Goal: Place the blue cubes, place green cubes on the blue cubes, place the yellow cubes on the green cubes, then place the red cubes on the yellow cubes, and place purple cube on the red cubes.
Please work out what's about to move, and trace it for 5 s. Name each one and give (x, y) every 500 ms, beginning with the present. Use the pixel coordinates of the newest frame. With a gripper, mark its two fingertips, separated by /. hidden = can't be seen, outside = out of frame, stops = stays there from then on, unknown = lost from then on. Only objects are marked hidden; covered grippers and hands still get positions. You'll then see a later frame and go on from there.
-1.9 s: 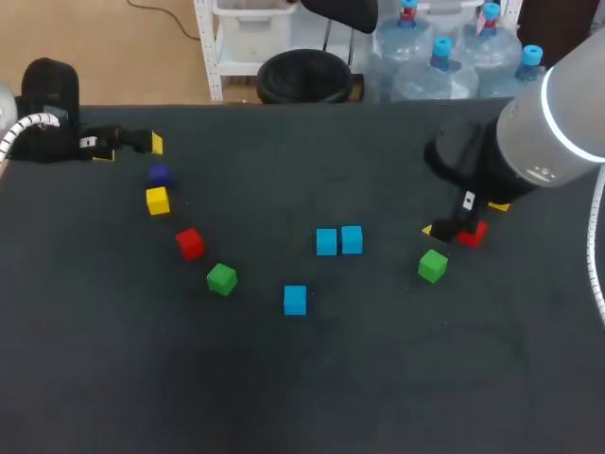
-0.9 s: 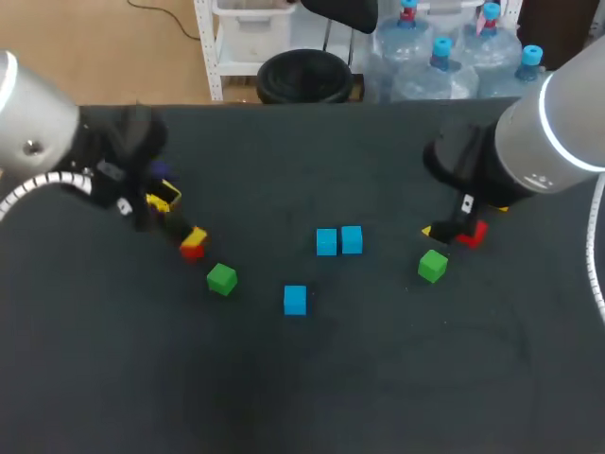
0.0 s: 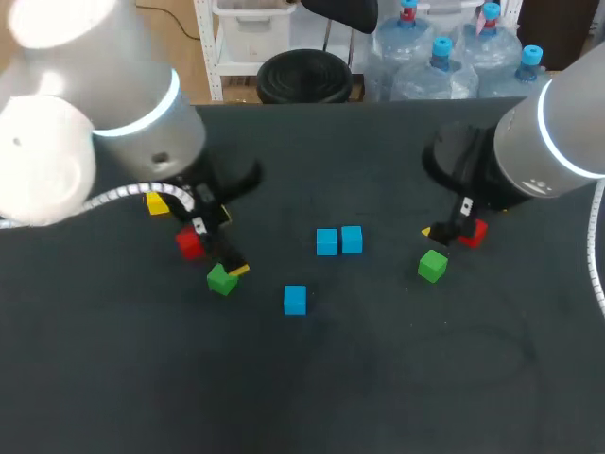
light blue cube: (295, 300) (295, 300) (295, 300) (295, 300) (295, 300) (295, 300) (295, 300) (295, 300) (294, 300) (290, 297) (291, 273)
robot's left gripper: (223, 223)/(239, 268) (237, 225)/(256, 267) (230, 228)/(246, 269) (281, 243)/(278, 287) (291, 258)/(293, 300) (285, 270)/(289, 315) (286, 269)/(288, 317) (297, 275)/(295, 324) (299, 287)/(298, 306) (292, 288)/(291, 304) (295, 261)/(294, 276)

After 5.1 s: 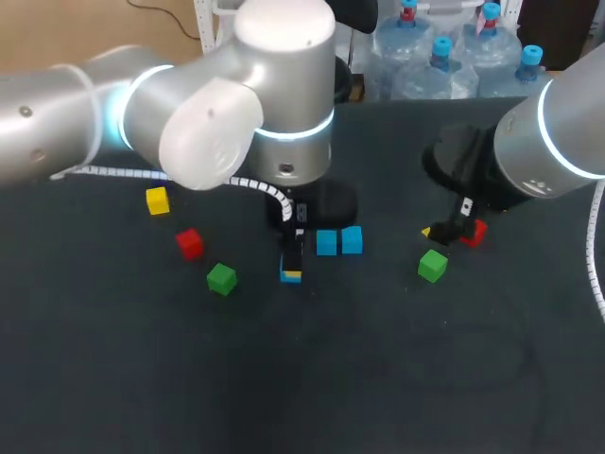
light blue cube: (291, 269) (298, 253) (301, 242) stops
robot's left gripper: (296, 257)/(294, 272) (304, 242)/(302, 256) (306, 231)/(304, 245) (307, 231)/(305, 244) (307, 227)/(304, 248) (300, 210)/(299, 249) (276, 206)/(278, 249) (246, 226)/(246, 270) (234, 241)/(216, 286) (229, 255)/(203, 301) (235, 262)/(205, 310)

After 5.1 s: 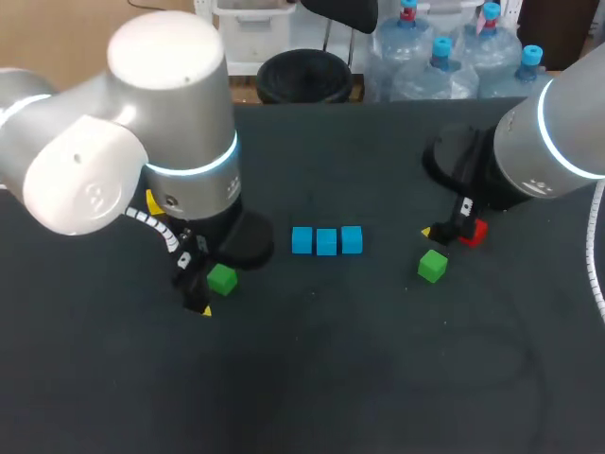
green cube: (222, 279) (222, 279) (222, 279) (222, 279) (222, 279) (225, 274) (231, 260) (240, 248) (263, 240) (286, 233) (300, 226)
robot's left gripper: (235, 262)/(206, 309) (236, 258)/(208, 305) (236, 249)/(208, 296) (240, 249)/(207, 293) (237, 252)/(207, 294) (228, 263)/(218, 278) (228, 256)/(220, 270) (240, 234)/(235, 248) (259, 223)/(253, 237) (288, 223)/(283, 237) (299, 214)/(297, 227)

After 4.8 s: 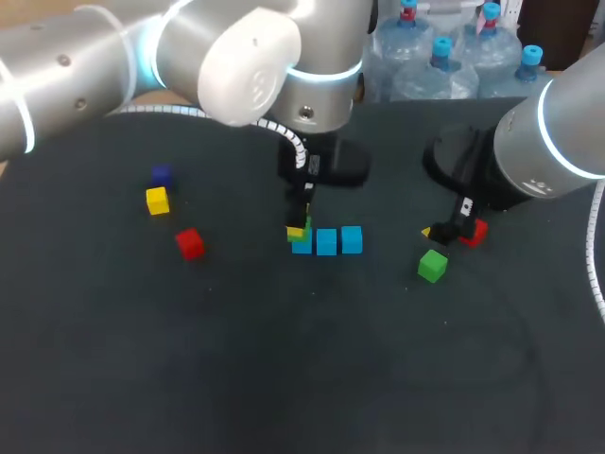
robot's left gripper: (299, 218)/(296, 231) (300, 213)/(299, 226) (306, 217)/(304, 230) (310, 217)/(308, 231) (309, 217)/(308, 230) (310, 208)/(306, 238) (284, 190)/(282, 230) (251, 193)/(245, 236) (214, 201)/(209, 248) (178, 189)/(191, 239) (156, 170)/(175, 224)

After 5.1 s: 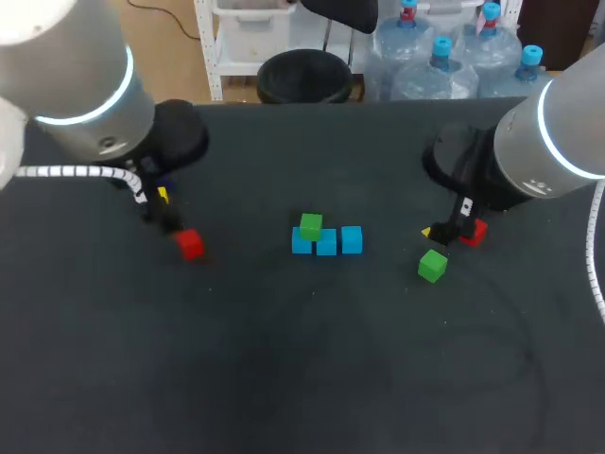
robot's right gripper: (432, 231)/(450, 177) (432, 231)/(450, 177) (432, 231)/(450, 177) (432, 231)/(450, 177) (430, 227)/(448, 172) (441, 218)/(465, 163) (439, 204)/(476, 155) (442, 197)/(488, 150) (439, 200)/(486, 153) (449, 176)/(480, 117) (457, 189)/(468, 129)

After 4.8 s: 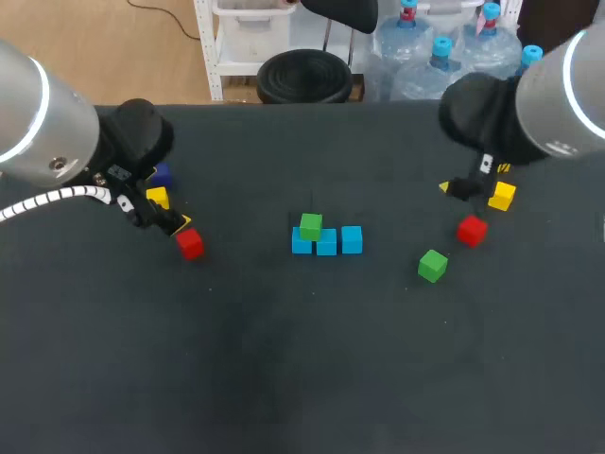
robot's right gripper: (450, 184)/(467, 124) (462, 201)/(470, 143) (460, 234)/(468, 185) (457, 235)/(464, 186) (459, 246)/(457, 199) (438, 252)/(436, 213) (427, 282)/(439, 241) (425, 285)/(447, 244) (431, 287)/(452, 247) (430, 278)/(443, 253) (428, 270)/(434, 256)

